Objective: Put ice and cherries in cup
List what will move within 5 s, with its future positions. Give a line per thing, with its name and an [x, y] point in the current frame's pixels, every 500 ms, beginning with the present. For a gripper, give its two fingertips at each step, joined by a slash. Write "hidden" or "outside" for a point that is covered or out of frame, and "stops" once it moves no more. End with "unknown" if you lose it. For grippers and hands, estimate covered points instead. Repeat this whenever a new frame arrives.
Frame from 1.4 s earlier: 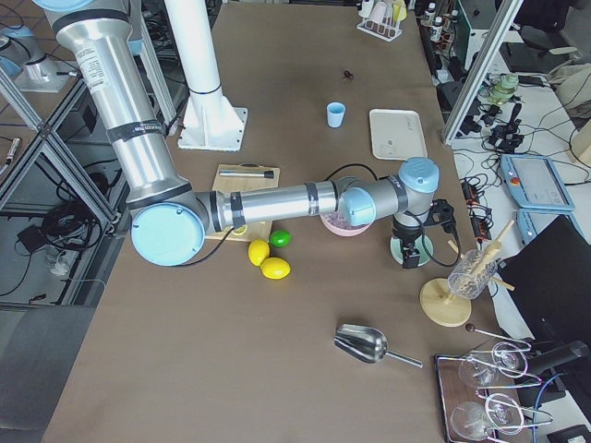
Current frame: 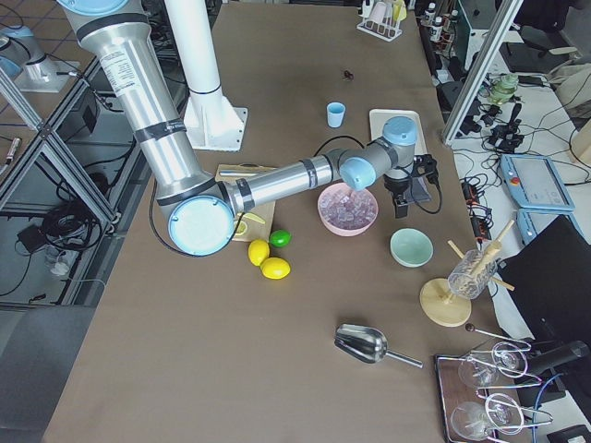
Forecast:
robot's right gripper: [392, 194]/[398, 217] [365, 193]/[373, 214] [352, 199]/[360, 218] [344, 199]/[352, 218] [339, 204]/[347, 223] [337, 204]/[346, 223] [336, 204]/[345, 222] [338, 208]/[344, 221] [339, 211]/[343, 220] [341, 213]/[344, 218] [343, 210]/[345, 215]

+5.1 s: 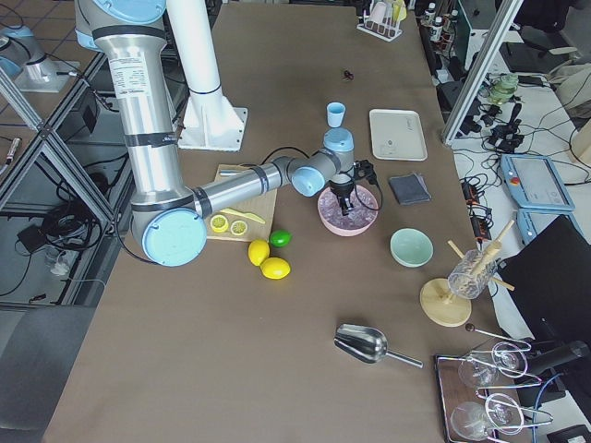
clear ice cube: [348, 213] [351, 172] [354, 131] [352, 109] [346, 108] [339, 107] hidden hidden hidden hidden hidden
robot's right gripper: [343, 210]/[345, 214] [349, 193]/[351, 198] [355, 132]/[356, 137] [351, 102]/[352, 106] [340, 99]/[341, 102] [334, 101]/[335, 104] [337, 104]/[338, 108] [342, 98]/[346, 108] [358, 112]/[368, 127] [358, 165]/[376, 179] [348, 196]/[365, 211]

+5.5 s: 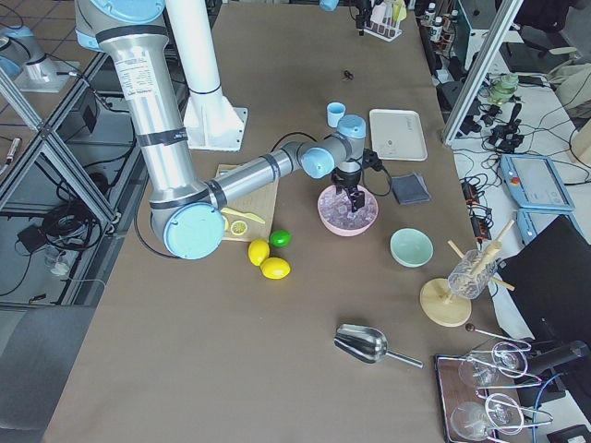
robot's right gripper: [339, 195]/[354, 211] [338, 200]/[352, 216] [340, 202]/[355, 217] [342, 203]/[357, 218] [346, 207]/[354, 216] [348, 207]/[353, 212] [351, 207]/[351, 208] [351, 208]/[351, 208] [345, 200]/[356, 212] [341, 198]/[356, 212] [340, 199]/[355, 214]

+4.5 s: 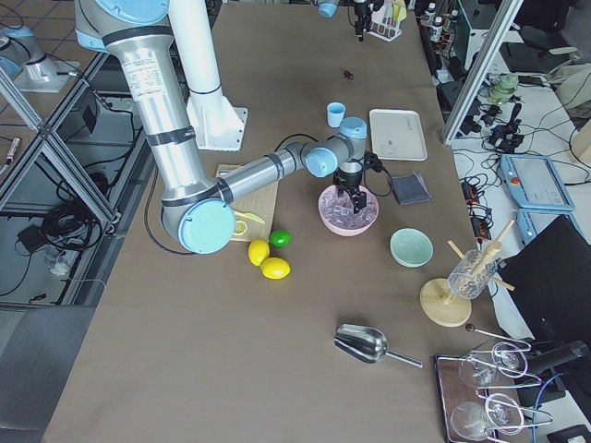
clear ice cube: [344, 212] [344, 212] [344, 212] [344, 212] [344, 212] [347, 199] [352, 171] [353, 144] [345, 115] [340, 103] [338, 104]
robot's right gripper: [341, 198]/[356, 212] [340, 199]/[355, 214] [339, 202]/[354, 217] [337, 205]/[353, 219] [340, 209]/[350, 218] [341, 207]/[349, 215] [346, 190]/[353, 198] [351, 133]/[357, 141] [343, 102]/[346, 109] [337, 98]/[340, 105] [337, 100]/[340, 106]

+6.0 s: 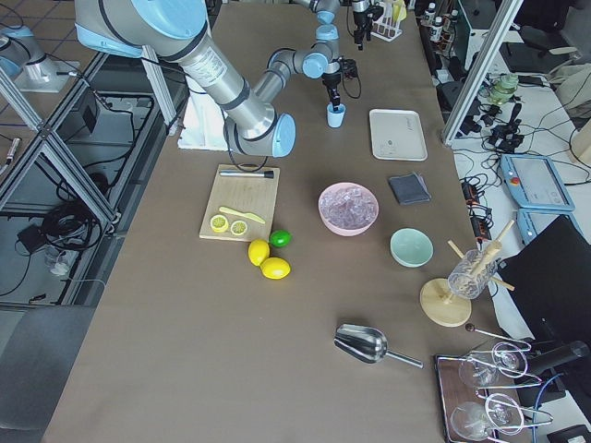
robot's left gripper: [366, 42]/[358, 51] [369, 42]/[361, 51] [362, 52]/[354, 60] [354, 61]/[346, 70] [351, 65]/[343, 75] [350, 67]/[343, 76] [348, 71]/[341, 80] [349, 72]/[343, 80] [347, 76]/[345, 80] [348, 74]/[346, 77] [346, 72]/[344, 74]
robot's right gripper: [333, 104]/[335, 111] [336, 100]/[341, 111] [357, 102]/[364, 115] [386, 151]/[400, 168] [385, 203]/[403, 225] [340, 221]/[357, 245] [324, 243]/[340, 268] [324, 250]/[340, 275] stops

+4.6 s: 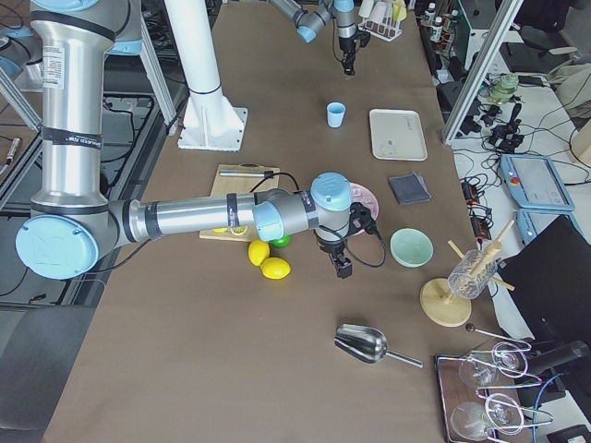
dark red cherries: [349, 74] [347, 83] [344, 93] [342, 101] [340, 104] [337, 108] hidden hidden hidden hidden hidden
robot's left gripper: [349, 73]/[347, 76] [344, 75]/[342, 78] [344, 92]/[342, 94] [340, 103]/[338, 105] [339, 104]/[337, 107] [339, 102]/[336, 107] [346, 88]/[341, 97] [359, 59]/[356, 66] [364, 15]/[361, 25] [352, 2]/[347, 10] outside/[343, 6]
robot's right gripper: [325, 249]/[341, 274] [325, 249]/[341, 274] [325, 249]/[341, 274] [325, 248]/[341, 273] [324, 248]/[340, 274] [325, 249]/[341, 274] [325, 248]/[342, 273] [327, 246]/[344, 271] [329, 245]/[345, 270] [331, 249]/[347, 274] [337, 249]/[353, 275]

